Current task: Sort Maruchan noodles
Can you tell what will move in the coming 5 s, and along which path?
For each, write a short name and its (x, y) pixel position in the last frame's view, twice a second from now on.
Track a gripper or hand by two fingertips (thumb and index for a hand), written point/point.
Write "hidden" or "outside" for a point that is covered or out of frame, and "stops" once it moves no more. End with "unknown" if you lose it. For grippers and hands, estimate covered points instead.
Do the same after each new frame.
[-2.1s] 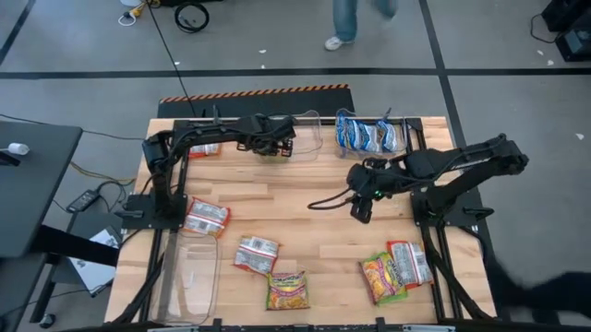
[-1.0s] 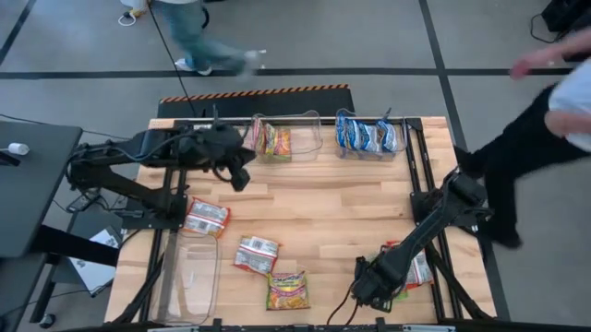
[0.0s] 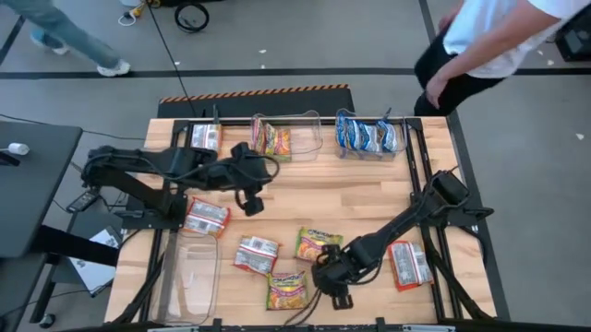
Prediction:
green and pink Maruchan noodle packet: (319, 246) (317, 245) (317, 245) (317, 246) (318, 246) (318, 245) (319, 210) (314, 157) (297, 145) (288, 139) (294, 139)
hand on the left: (446, 27)/(439, 30) (394, 19)/(387, 23) (364, 11)/(357, 14) (359, 2)/(351, 2) (351, 3)/(342, 4) (358, 9)/(352, 12) (338, 10)/(333, 14) (316, 14)/(311, 19) (285, 12)/(281, 17) (267, 11)/(263, 16) outside
hand on the right: (428, 96)/(434, 106) (408, 72)/(410, 81) outside outside outside (382, 47)/(385, 58) outside (328, 51)/(333, 60) (290, 40)/(296, 48) (264, 31)/(270, 39) (237, 25)/(242, 33)
robot's left gripper: (270, 176)/(271, 180) (283, 187)/(286, 193) (287, 215)/(296, 225) (298, 235)/(307, 244) (307, 242)/(314, 249) (309, 243)/(312, 246) (312, 222)/(313, 222) (299, 127)/(299, 127) (290, 135)/(290, 135) (287, 132)/(287, 132) (298, 131)/(298, 131)
robot's right gripper: (327, 290)/(325, 277) (346, 237)/(345, 226) (355, 250)/(359, 237) (358, 253)/(362, 240) (358, 251)/(362, 238) (357, 249)/(361, 237) (360, 225)/(365, 212) (371, 179)/(375, 167) (360, 190)/(363, 178) (357, 184)/(360, 172) (352, 172)/(356, 161)

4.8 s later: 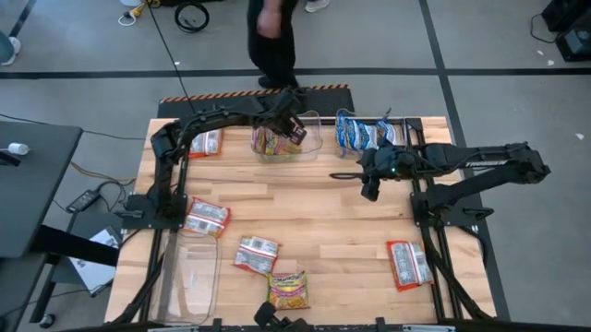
green and pink Maruchan noodle packet: (289, 139) (302, 139) (307, 141) (309, 142) (307, 142) (303, 143) stops
hand on the right: (259, 28)/(264, 36) (205, 22)/(209, 30) (190, 25)/(196, 32) (168, 9)/(173, 14) outside (113, 10)/(120, 16) outside outside outside outside (113, 1)/(119, 4)
robot's left gripper: (291, 131)/(292, 131) (310, 133)/(311, 133) (317, 138)/(322, 139) (317, 130)/(327, 131) (315, 129)/(326, 131) (275, 146)/(286, 155) (264, 223)/(267, 240) (276, 273)/(276, 293) (279, 292)/(279, 312) (293, 263)/(296, 282) (284, 266)/(285, 283)
robot's right gripper: (353, 175)/(357, 164) (351, 172)/(356, 161) (351, 173)/(355, 162) (350, 173)/(355, 162) (351, 169)/(355, 158) (351, 172)/(355, 161) (352, 187)/(352, 174) (355, 233)/(352, 220) (349, 232)/(352, 220) (343, 254)/(344, 242) (356, 273)/(355, 260)

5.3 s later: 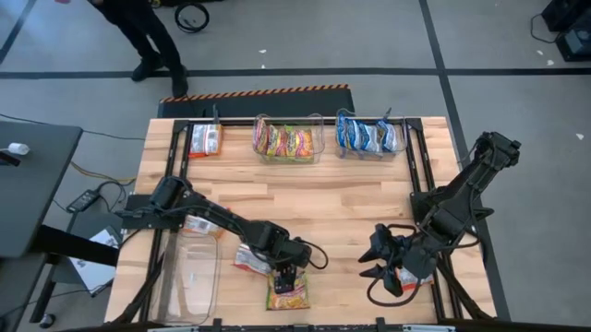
green and pink Maruchan noodle packet: (287, 290) (286, 295) (285, 300) (285, 296) (299, 245) (301, 164) (302, 133) (305, 136) stops
hand on the right: (93, 1)/(99, 3) outside outside outside (50, 4)/(59, 6) (36, 9)/(47, 13) (36, 12)/(49, 16) outside outside outside (7, 11)/(18, 10)
robot's left gripper: (287, 266)/(289, 283) (281, 278)/(283, 294) (278, 282)/(283, 296) (281, 280)/(283, 288) (295, 246)/(296, 247) (298, 147)/(299, 147) (302, 124)/(302, 124) (308, 133)/(310, 132) (301, 132)/(311, 130) (282, 136)/(294, 134) (288, 142)/(297, 140)
robot's right gripper: (360, 275)/(359, 262) (361, 274)/(360, 261) (360, 273)/(360, 260) (360, 270)/(360, 257) (363, 248)/(363, 235) (346, 208)/(346, 195) (330, 159)/(332, 146) (327, 156)/(331, 144) (327, 144)/(333, 133) (319, 153)/(324, 143) (318, 155)/(323, 144)

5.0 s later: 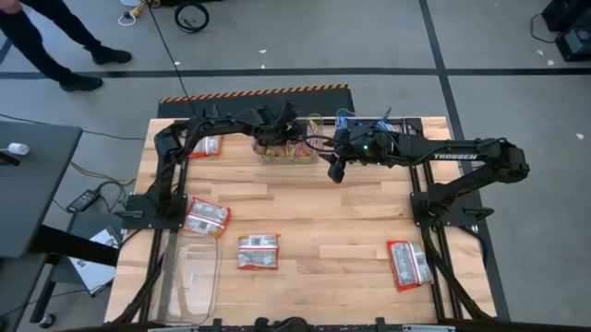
robot's left gripper: (288, 142)/(297, 140) (303, 134)/(304, 134) (304, 136)/(310, 136) (272, 132)/(280, 132) (268, 141)/(276, 141) (276, 141)/(277, 141) (272, 135)/(273, 135) (282, 129)/(291, 132) (279, 150)/(284, 161) (245, 206)/(243, 220) (223, 247)/(222, 260)
robot's right gripper: (318, 155)/(323, 144) (318, 155)/(323, 145) (318, 157)/(322, 147) (322, 161)/(326, 151) (322, 162)/(326, 151) (321, 161)/(325, 151) (323, 164)/(326, 153) (320, 173)/(321, 160) (318, 200)/(319, 186) (301, 235)/(305, 221) (292, 253)/(294, 239)

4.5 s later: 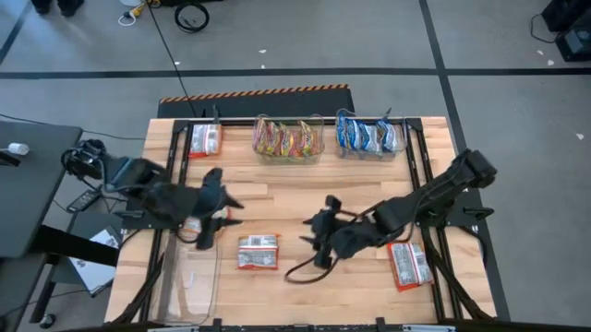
red and white noodle packet: (259, 252) (259, 252) (259, 252) (259, 252) (259, 248) (265, 245) (252, 251) (195, 261) (187, 290) (179, 309) (180, 310)
robot's left gripper: (245, 206)/(243, 220) (223, 247)/(222, 260) (242, 243)/(244, 259) (263, 255)/(261, 270) (268, 257)/(266, 270) (277, 249)/(277, 250) (264, 251)/(264, 251) (199, 262)/(199, 262) (188, 292)/(188, 292) (178, 314)/(178, 314) (186, 315)/(186, 316)
robot's right gripper: (301, 235)/(305, 221) (292, 253)/(294, 239) (293, 267)/(294, 250) (313, 244)/(314, 225) (316, 241)/(318, 222) (318, 248)/(317, 229) (339, 244)/(336, 226) (338, 244)/(337, 226) (335, 250)/(338, 233) (332, 256)/(335, 241) (331, 253)/(333, 237)

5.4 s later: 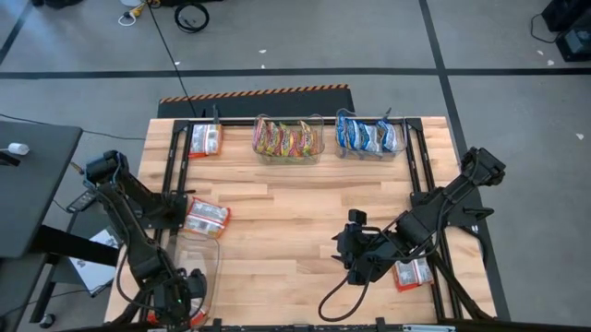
red and white noodle packet: (207, 218) (207, 218) (207, 218) (215, 220) (228, 223) (237, 224) (238, 223) (240, 222) (242, 219) (235, 223) (188, 251)
robot's left gripper: (185, 316)/(185, 318) (180, 314)/(181, 324) (214, 244)/(216, 250) (205, 195)/(215, 200) (213, 211)/(223, 212) (271, 217)/(276, 218) (246, 235)/(254, 242) (231, 230)/(240, 238) (235, 227)/(238, 231) (226, 227)/(226, 227) (173, 249)/(173, 249)
robot's right gripper: (332, 256)/(333, 239) (333, 256)/(333, 239) (332, 254)/(333, 237) (331, 254)/(332, 237) (334, 258)/(334, 241) (348, 257)/(345, 241) (360, 257)/(356, 241) (360, 257)/(357, 241) (356, 253)/(355, 237) (340, 249)/(340, 232) (326, 233)/(330, 217)

